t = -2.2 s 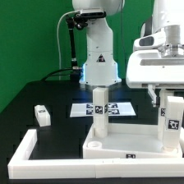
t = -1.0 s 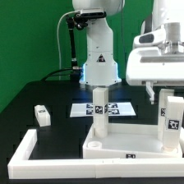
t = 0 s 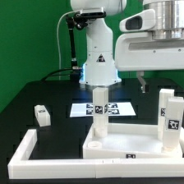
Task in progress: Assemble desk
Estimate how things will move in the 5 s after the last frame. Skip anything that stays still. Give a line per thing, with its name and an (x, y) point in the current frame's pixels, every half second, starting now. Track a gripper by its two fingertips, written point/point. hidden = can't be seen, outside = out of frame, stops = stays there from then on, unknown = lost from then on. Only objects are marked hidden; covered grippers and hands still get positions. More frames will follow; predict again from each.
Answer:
gripper: (149, 93)/(182, 93) (150, 99)/outside (152, 99)/outside (156, 102)/outside (160, 106)/outside (168, 108)/(182, 110) (166, 109)/(178, 113) (169, 109)/(172, 112) (171, 109)/(172, 113) (168, 107)/outside (161, 107)/outside

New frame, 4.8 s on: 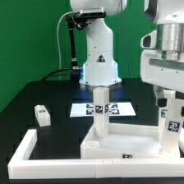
white desk leg: (173, 125) (173, 125) (175, 125) (173, 126) (174, 126) (174, 127) (174, 127) (175, 127) (176, 127) (181, 128) (182, 128)
white desk top: (131, 142) (131, 142) (133, 144) (133, 144) (133, 144) (133, 144) (133, 144) (134, 145) (135, 145) (137, 146) (137, 146)
gripper: (163, 107)/outside (161, 108)/outside (171, 109)/(182, 113) (167, 110)/(172, 114) (172, 110)/(171, 114) (174, 108)/outside (161, 108)/outside (161, 110)/outside (169, 112)/(181, 115) (179, 111)/(179, 115) (182, 107)/outside

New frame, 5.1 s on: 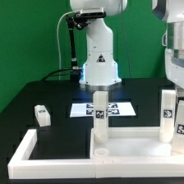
white desk leg: (182, 128) (182, 128) (182, 128) (181, 128) (181, 129) (181, 129) (181, 129) (181, 129) (180, 130) stops
gripper: (182, 106)/outside (178, 108)/outside (168, 113)/outside (174, 114)/outside (175, 113)/(177, 117) (175, 111)/(179, 119) (175, 110)/outside (172, 112)/outside (177, 113)/outside (181, 113)/outside outside

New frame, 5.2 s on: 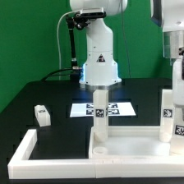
gripper: outside outside (172, 115)/outside (163, 117)/outside (172, 118)/outside (175, 117)/(180, 121) (180, 117)/(178, 122) (182, 115)/(179, 123) (175, 114)/outside (171, 117)/outside (178, 118)/outside

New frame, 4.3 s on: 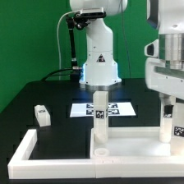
white desk leg: (179, 131) (179, 130) (177, 130) (174, 131) (173, 131) stops
white desk top: (137, 146) (137, 146) (136, 145) (134, 142) (133, 140) (133, 142) stops
gripper: (169, 115)/outside (172, 117)/outside (181, 118)/outside (182, 120)/(182, 125) (182, 120)/(182, 125) (182, 118)/(182, 126) (170, 83)/(172, 89) (171, 85)/(172, 91) (137, 70)/(143, 71) (132, 72)/(148, 72) (98, 76)/(122, 74)

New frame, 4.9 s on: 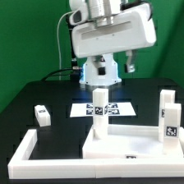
gripper: (105, 75)/(128, 72) (94, 77)/(120, 74) (73, 86)/(99, 82) (54, 92)/(78, 87) (39, 96)/(63, 92) (39, 99)/(62, 94) (35, 105)/(58, 102) (33, 110)/(56, 106) (36, 113)/(59, 108) (32, 116)/(55, 112) (31, 115)/(54, 112)

